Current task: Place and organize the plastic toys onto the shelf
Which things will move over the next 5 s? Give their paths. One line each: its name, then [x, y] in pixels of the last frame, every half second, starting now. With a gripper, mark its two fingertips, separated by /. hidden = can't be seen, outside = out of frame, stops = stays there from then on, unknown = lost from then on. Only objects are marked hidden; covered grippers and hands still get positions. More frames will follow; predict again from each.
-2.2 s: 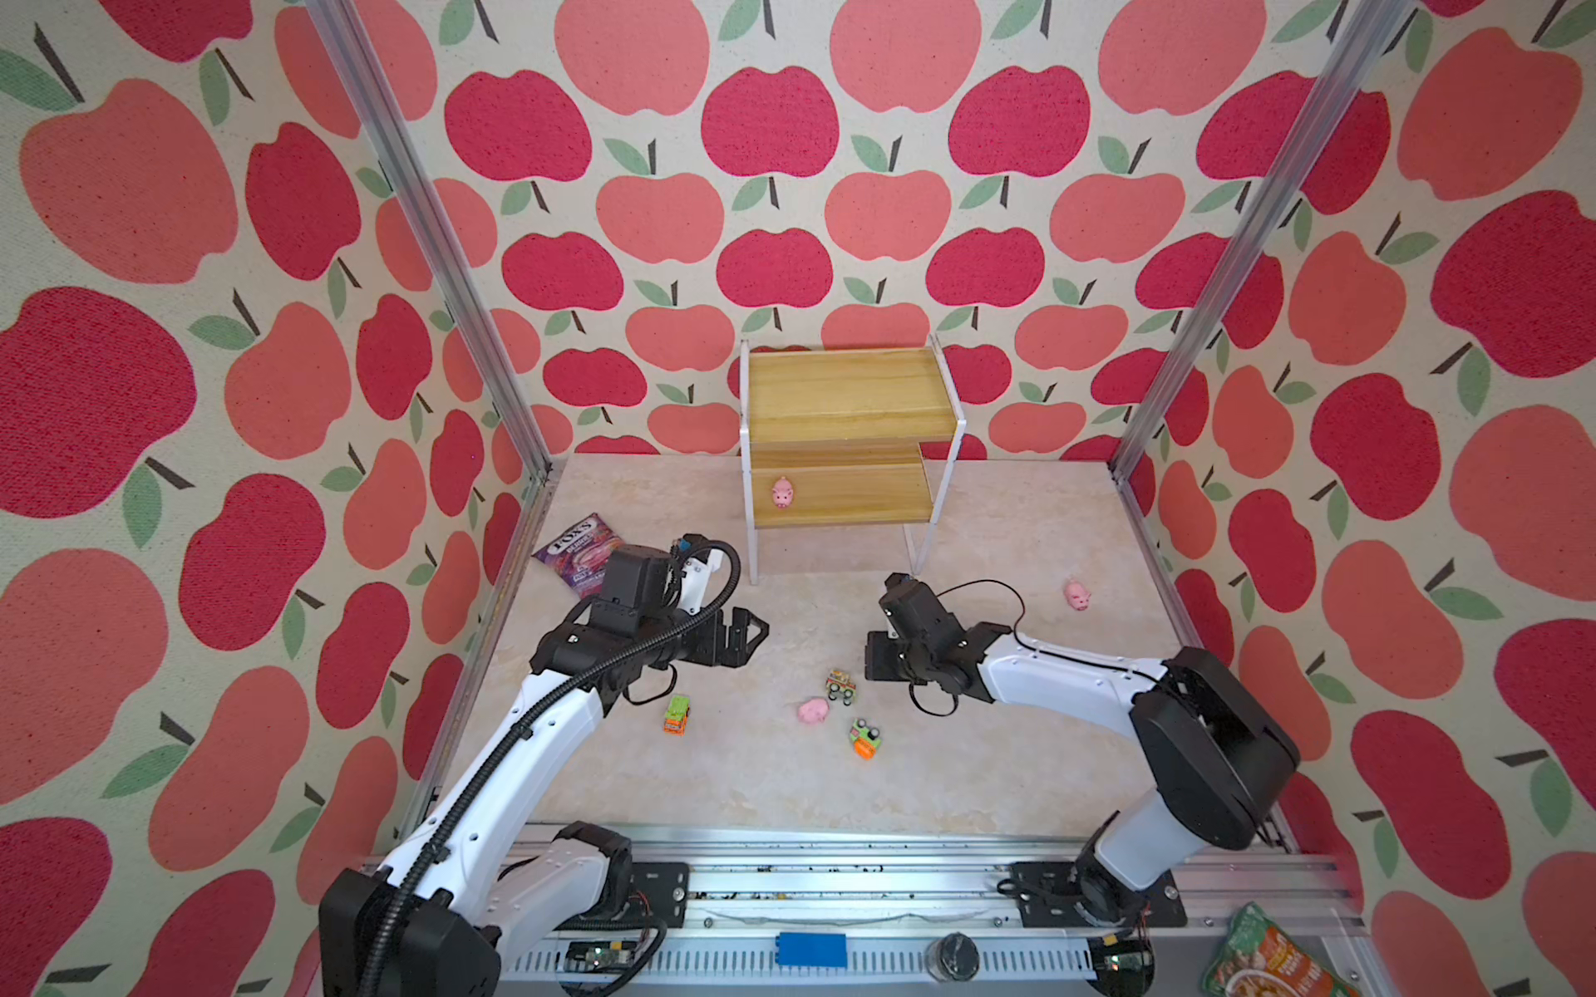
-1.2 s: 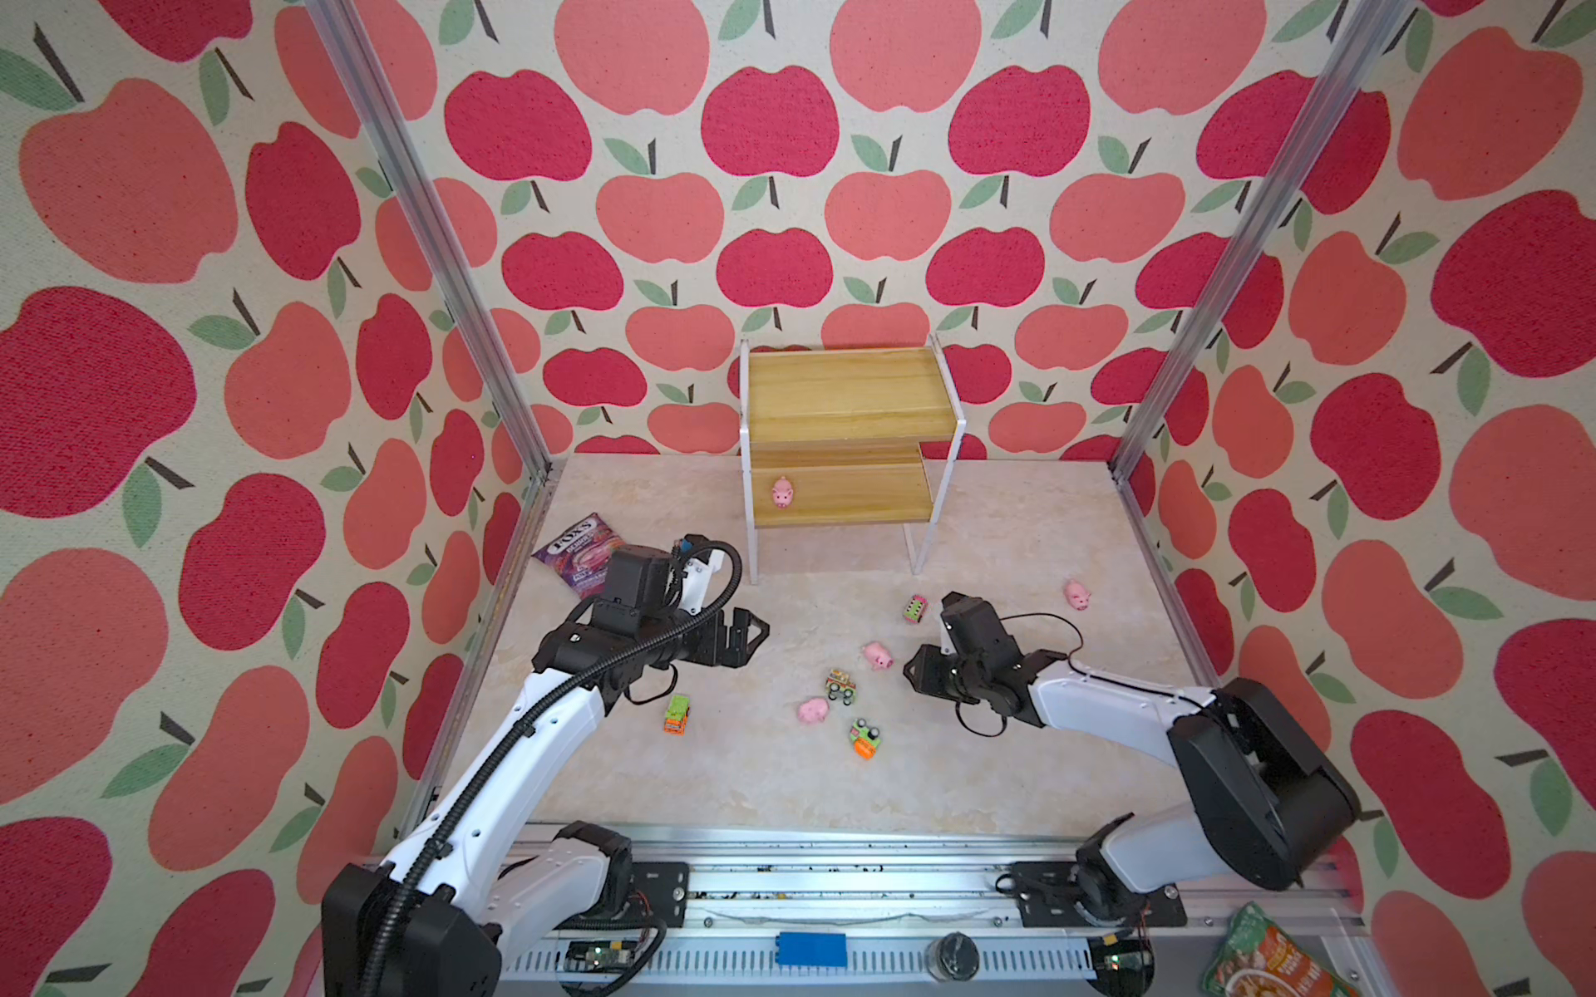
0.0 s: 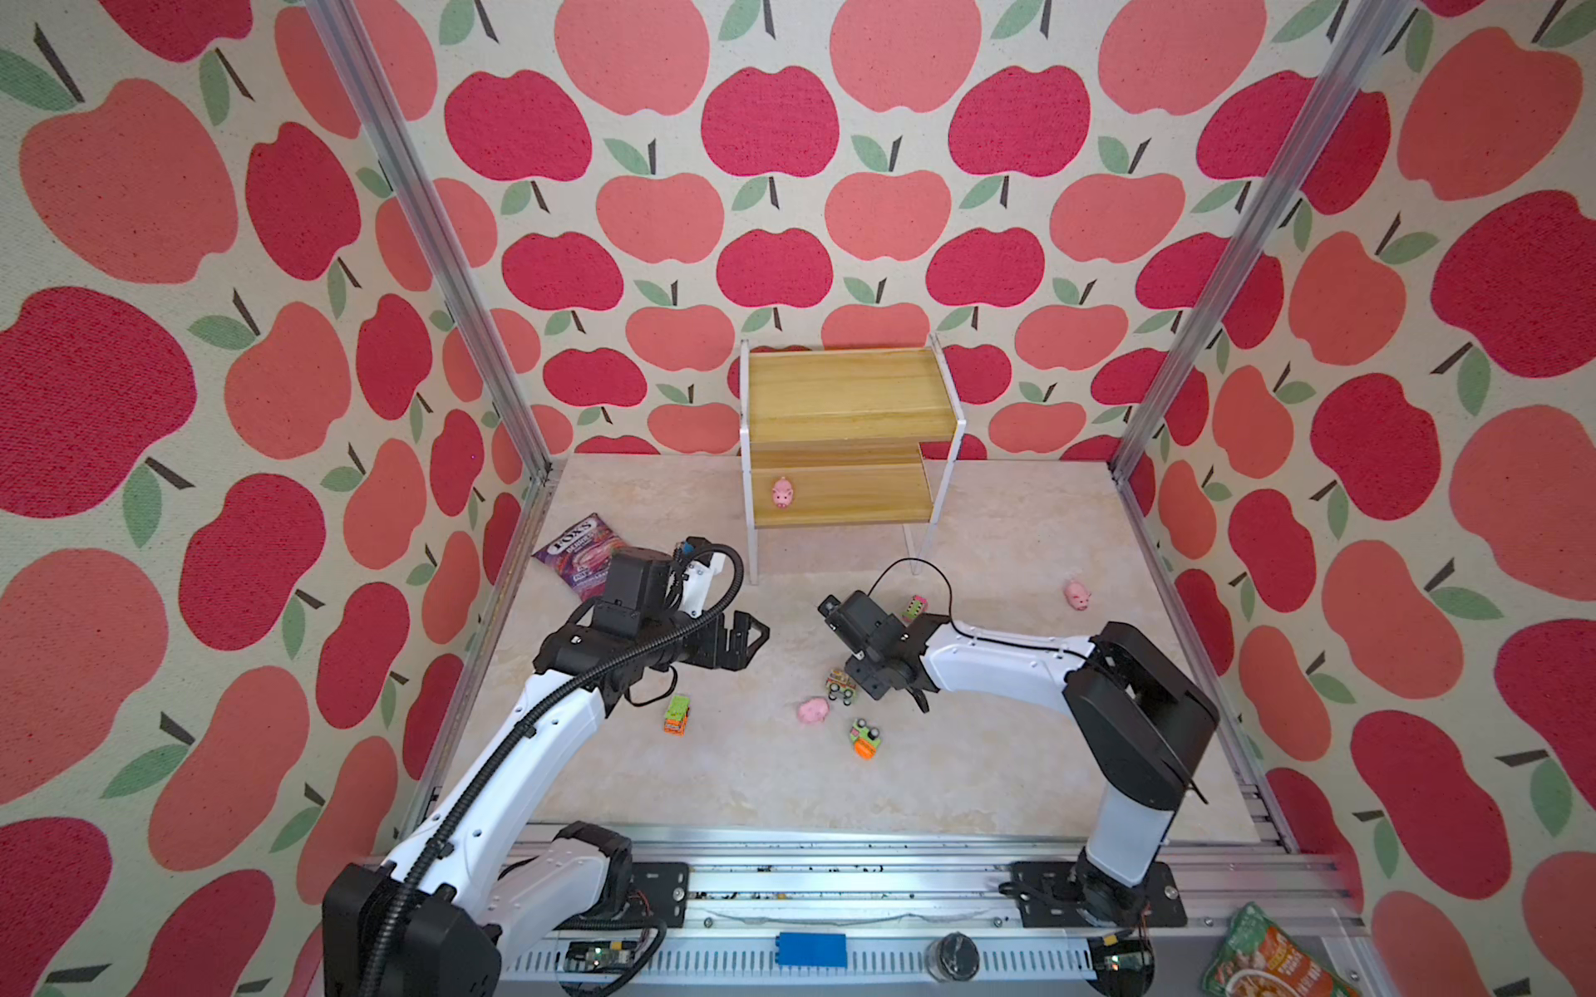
pink toy pig: hidden hidden hidden [943, 678] [944, 678] [945, 678] [945, 678] [944, 674] [925, 646] [882, 592] [839, 535]
left gripper: [768, 631]/[743, 613] [768, 631]/[743, 613] [773, 634]/[747, 615] [784, 639]/[757, 622] [803, 644]/[778, 630] [822, 650]/[798, 638] [829, 647]/[806, 637] [823, 646]/[801, 636] [803, 631]/[780, 623] [753, 595]/[728, 590] [735, 584]/[710, 579]
right gripper: [863, 675]/[873, 663] [873, 668]/[880, 656] [916, 679]/[922, 662] [931, 684]/[943, 668] [934, 691]/[955, 679] [938, 699]/[968, 691] [938, 700]/[972, 695] [932, 687]/[960, 682] [918, 656]/[938, 651] [876, 602]/[894, 597] [834, 545]/[851, 540]

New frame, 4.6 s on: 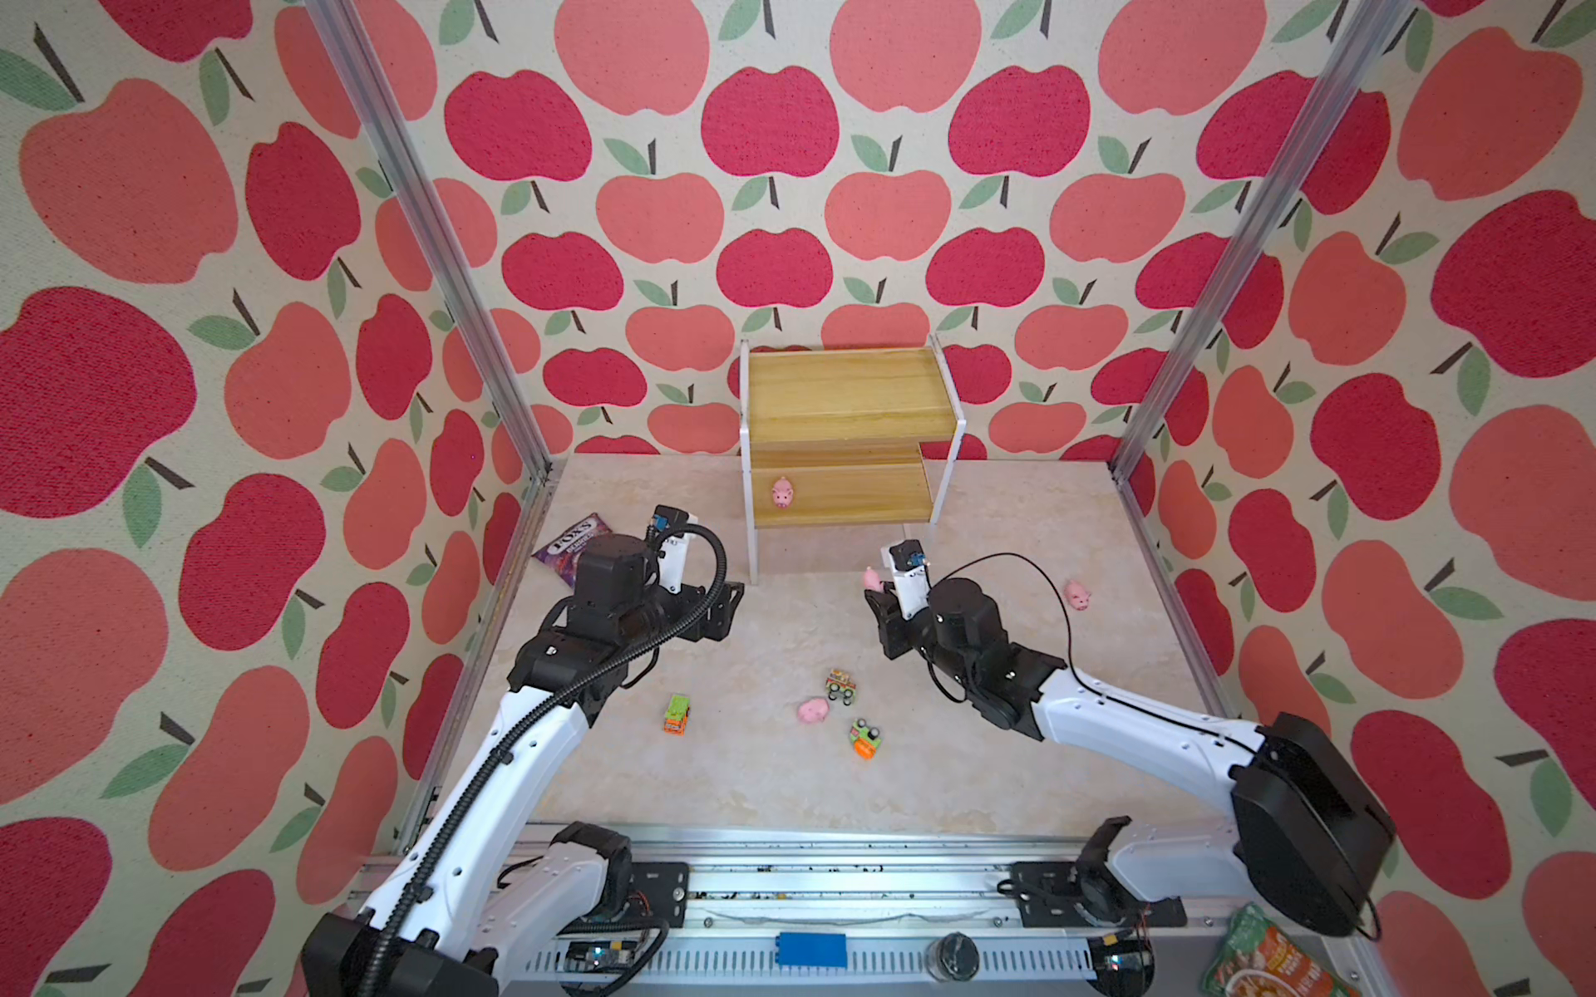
pink toy pig: [873, 581] [830, 523] [813, 486] stops
left gripper: [743, 588]/[718, 583] [733, 583]/[708, 578] [733, 583]/[708, 578] [733, 583]/[708, 578] [733, 583]/[708, 578] [733, 583]/[708, 578] [733, 581]/[708, 578] [805, 635]/[782, 626] [837, 666]/[814, 656] [832, 660]/[810, 650] [825, 653]/[803, 643]
right gripper: [868, 591]/[885, 586] [825, 533]/[843, 528] [806, 496]/[823, 491] [800, 489]/[819, 486] [799, 490]/[824, 488] [807, 509]/[835, 506] [826, 575]/[858, 570] [966, 612]/[987, 585] [1036, 595]/[1054, 563] [1048, 582]/[1066, 553] [1055, 590]/[1069, 563]

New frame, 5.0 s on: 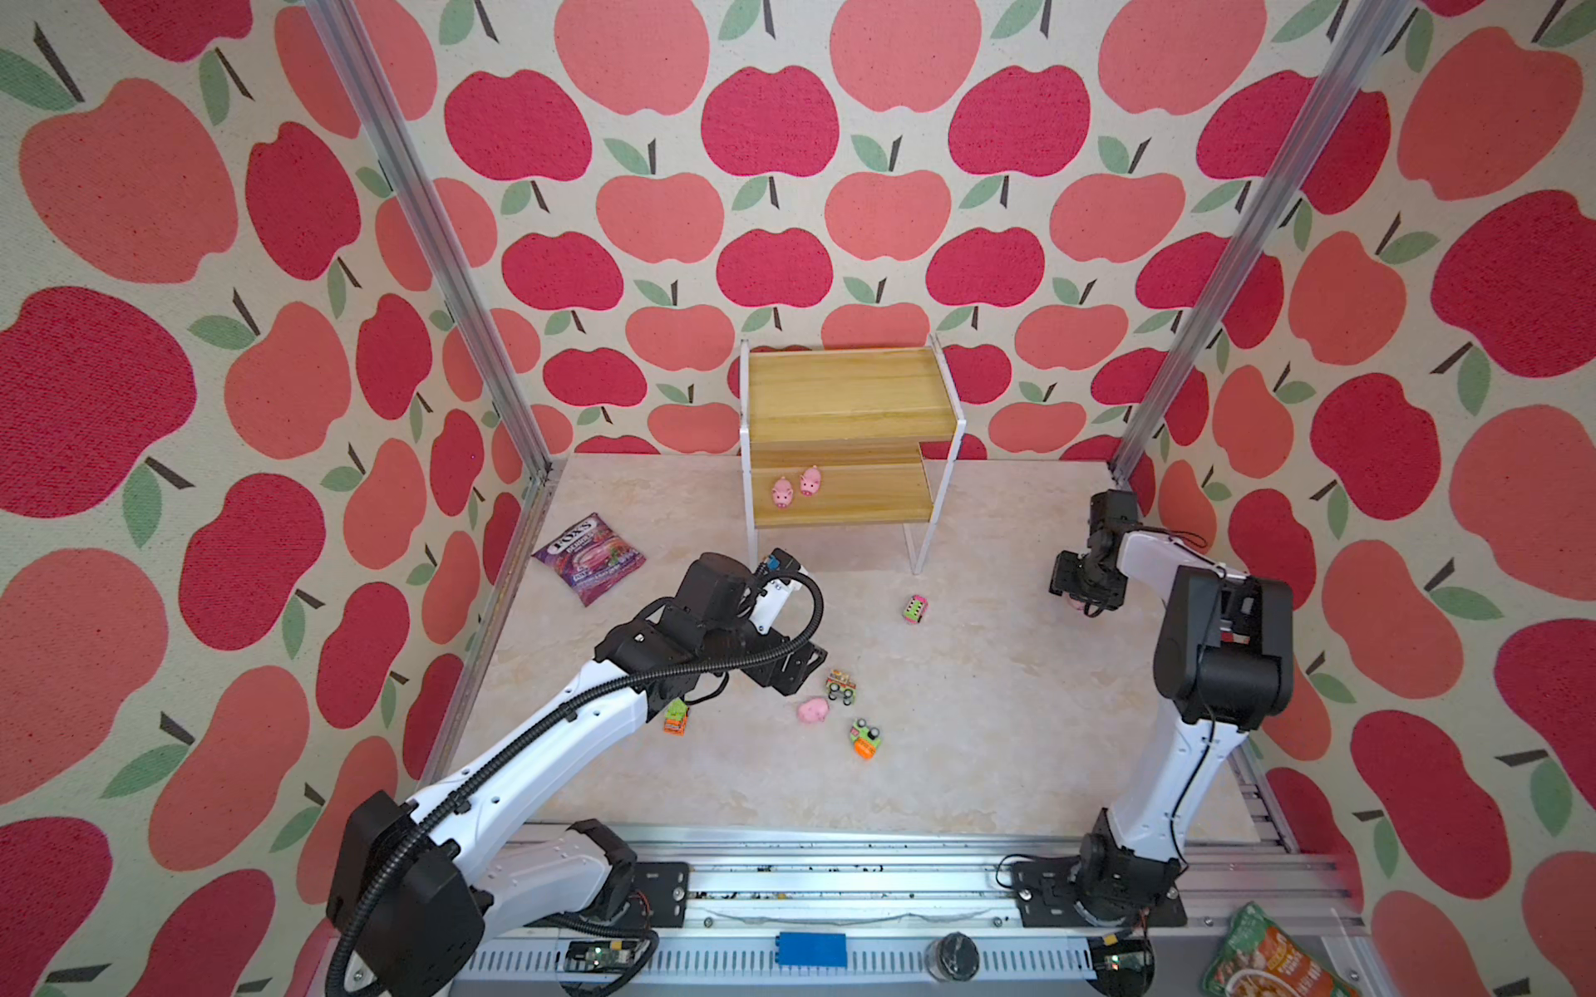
pink toy pig: hidden hidden hidden hidden hidden [958, 641] [960, 638] [974, 624] hidden [865, 538] [850, 512]
left gripper: [825, 653]/[803, 643] [825, 653]/[803, 641] [810, 641]/[791, 626] [810, 641]/[790, 626] [812, 641]/[791, 627] [815, 641]/[793, 628] [815, 641]/[793, 628] [813, 641]/[793, 628] [794, 621]/[770, 613] [746, 590]/[723, 584] [731, 578]/[708, 575]
right gripper: [1055, 591]/[1070, 563] [1052, 586]/[1060, 566] [973, 626]/[975, 606] [945, 641]/[948, 623] [939, 647]/[952, 630] [938, 653]/[969, 647] [947, 641]/[968, 641] [957, 617]/[977, 620] [921, 610]/[941, 603] [872, 563]/[890, 556] [842, 517]/[860, 514]

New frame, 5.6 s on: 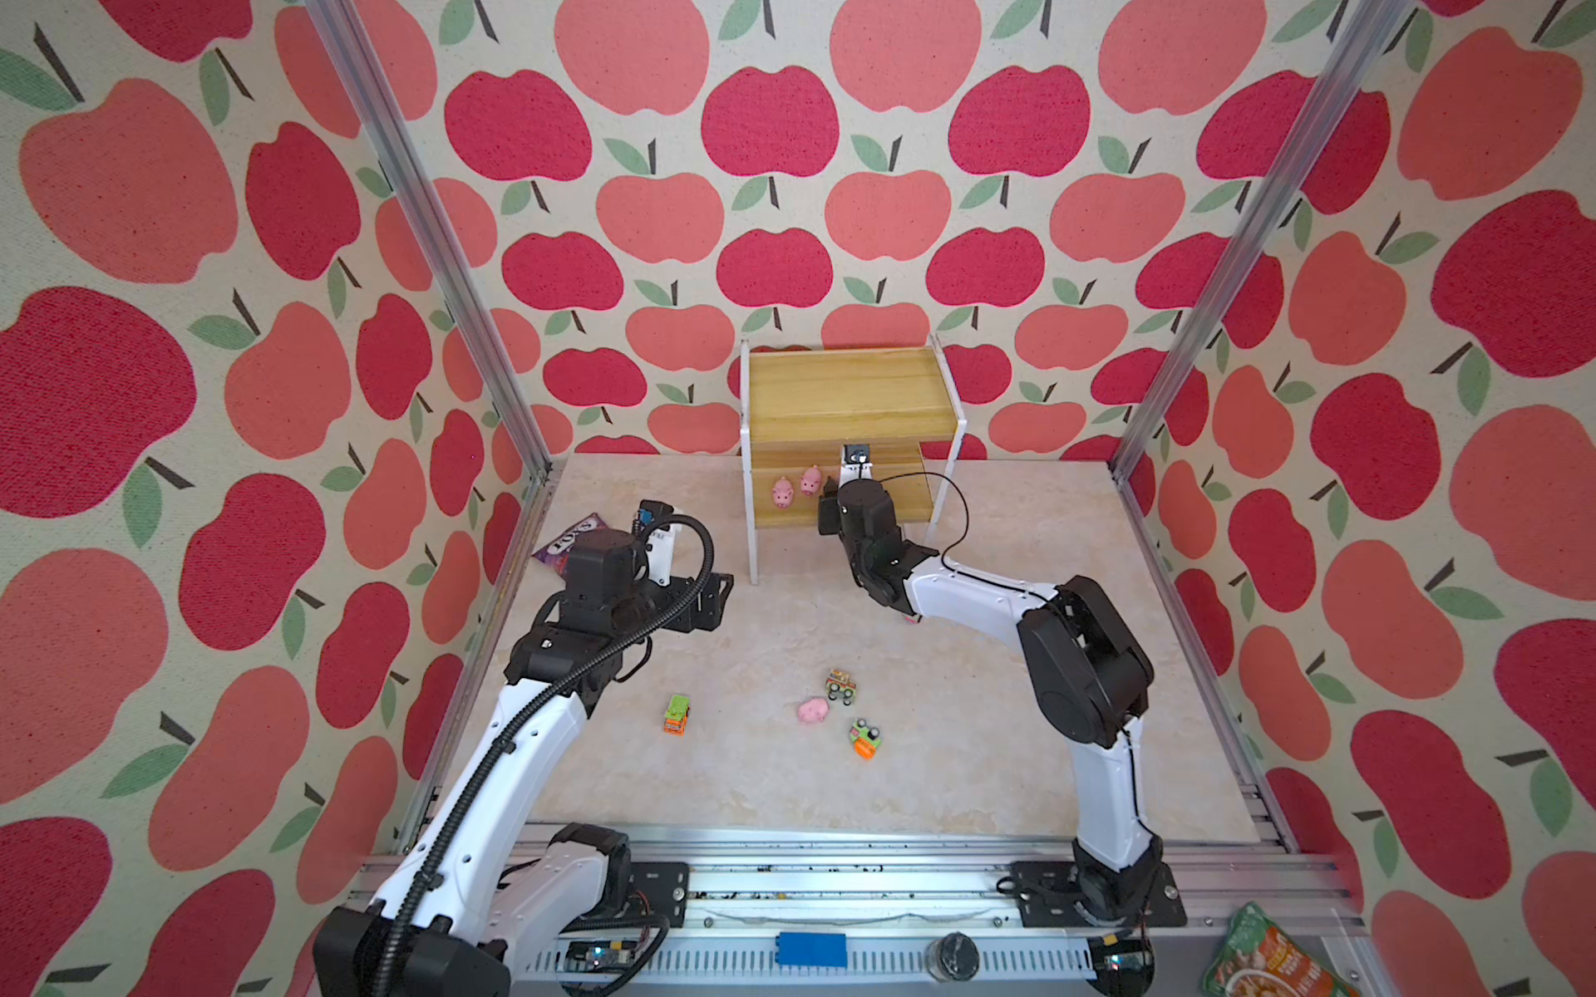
pink toy pig: [813, 710] [813, 710] [813, 710] hidden hidden hidden hidden hidden hidden [941, 679] [945, 680]
left gripper: [733, 578]/[708, 573] [733, 578]/[708, 573] [733, 578]/[708, 573] [733, 578]/[708, 573] [733, 578]/[708, 573] [733, 578]/[708, 573] [742, 582]/[716, 577] [750, 586]/[725, 581] [756, 588]/[731, 584] [758, 589]/[733, 586] [767, 596]/[742, 591]
right gripper: [828, 491]/[845, 489] [817, 524]/[847, 521] [798, 662]/[824, 650] [803, 730]/[820, 703] [803, 728]/[818, 706] [803, 725]/[815, 708] [857, 713]/[869, 698] [905, 700]/[917, 686] [931, 690]/[939, 668] [957, 690]/[965, 662] [951, 684]/[970, 667]

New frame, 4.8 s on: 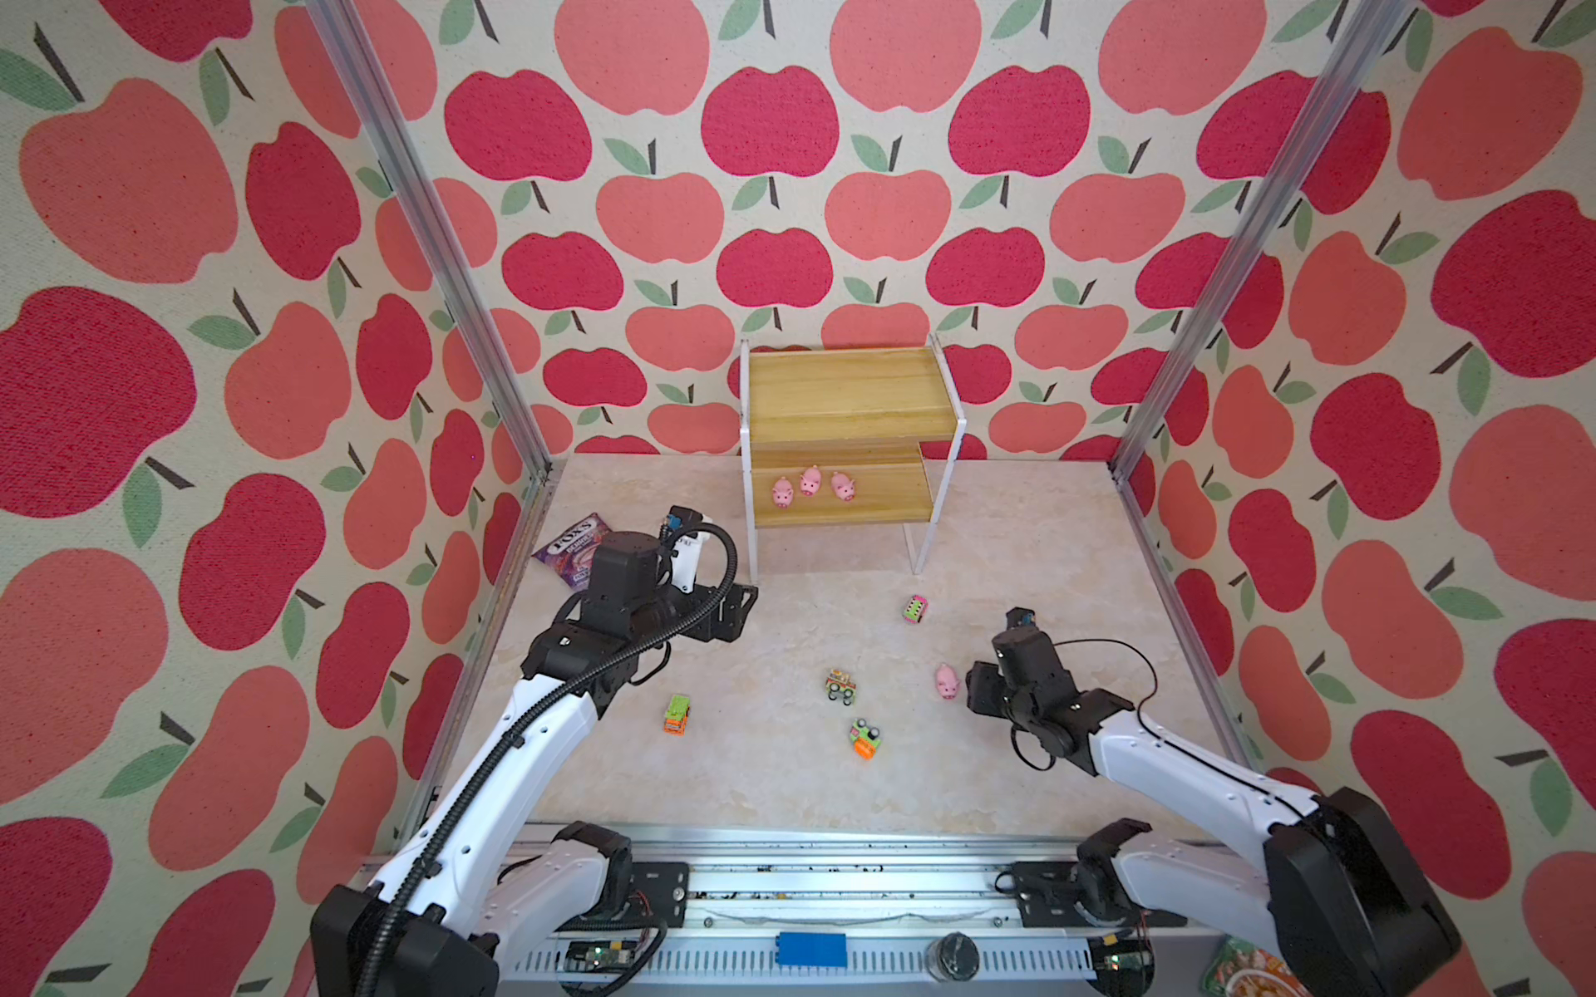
pink toy pig: [945, 680] hidden [944, 675] [938, 663] [925, 623] [880, 553] [875, 501] [867, 490] stops
right gripper: [967, 693]/[975, 663] [933, 676]/[964, 672] [923, 679]/[956, 676] [926, 669]/[949, 665] [918, 631]/[935, 626] [875, 563]/[890, 558] [868, 508]/[885, 506] [860, 497]/[877, 492] stops

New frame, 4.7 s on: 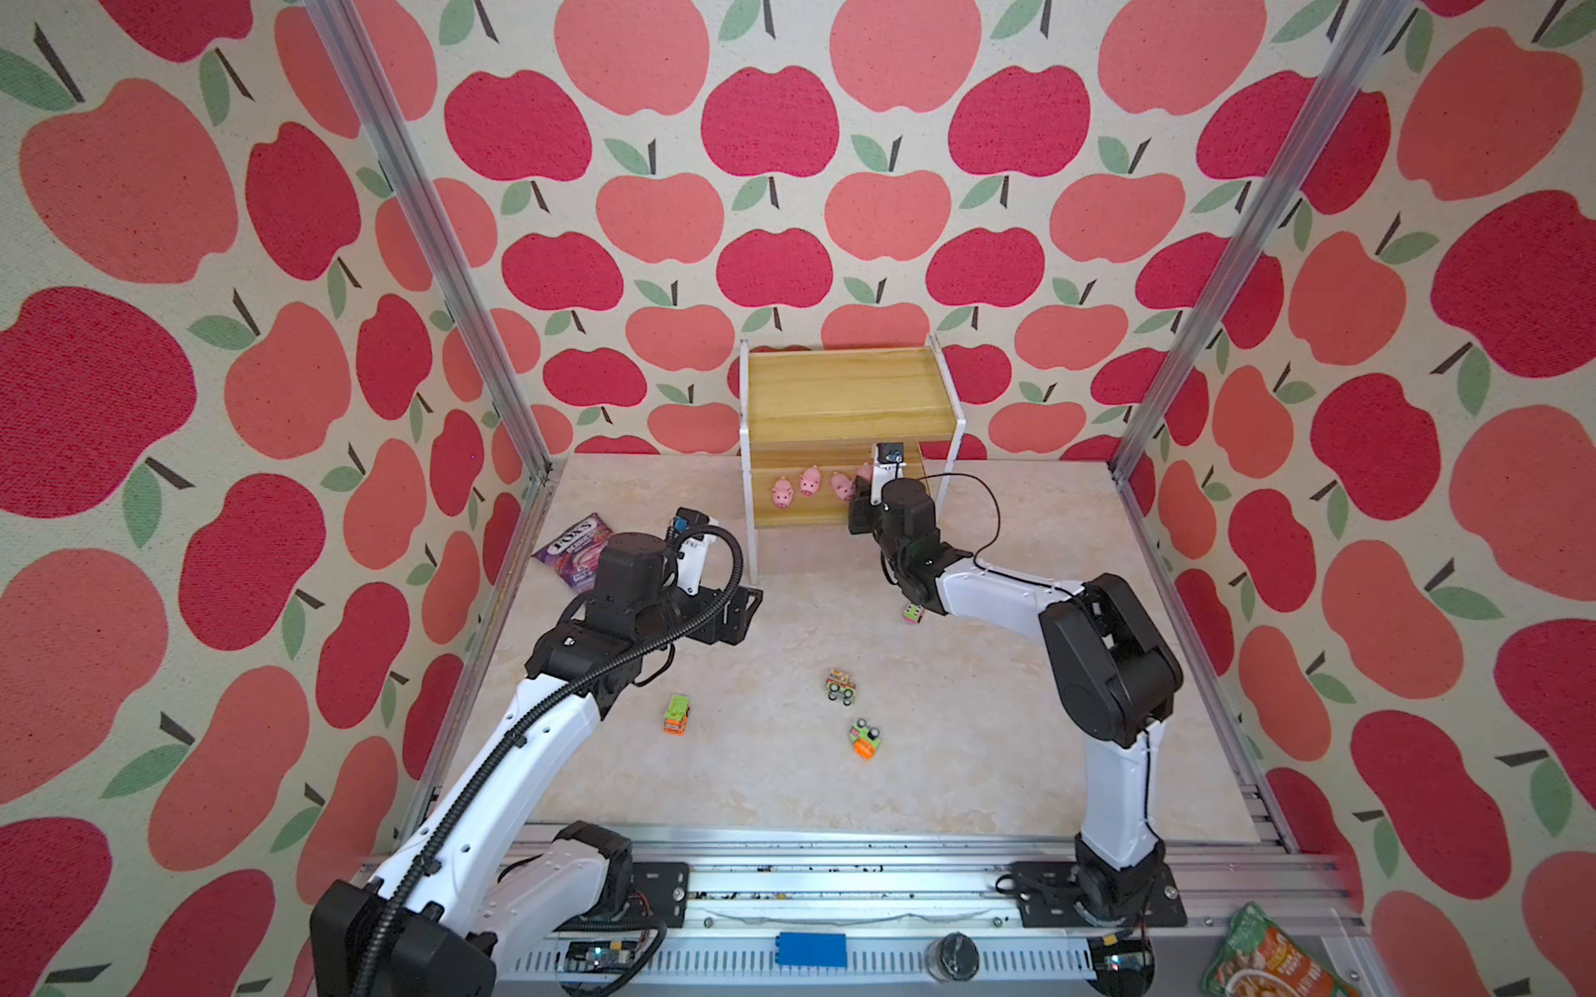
left gripper: [763, 593]/[741, 588] [763, 593]/[741, 588] [763, 593]/[741, 588] [763, 593]/[741, 588] [751, 589]/[729, 584] [743, 591]/[721, 586] [731, 648]/[709, 647] [716, 690]/[691, 687] [706, 720]/[682, 712] [731, 704]/[714, 698] [770, 674]/[755, 669]
right gripper: [858, 484]/[875, 484] [854, 487]/[876, 486] [851, 490]/[877, 489] [848, 494]/[878, 491] [844, 574]/[874, 570] [860, 659]/[890, 653] [897, 681]/[927, 673] [906, 669]/[941, 657] [916, 652]/[956, 636] stops

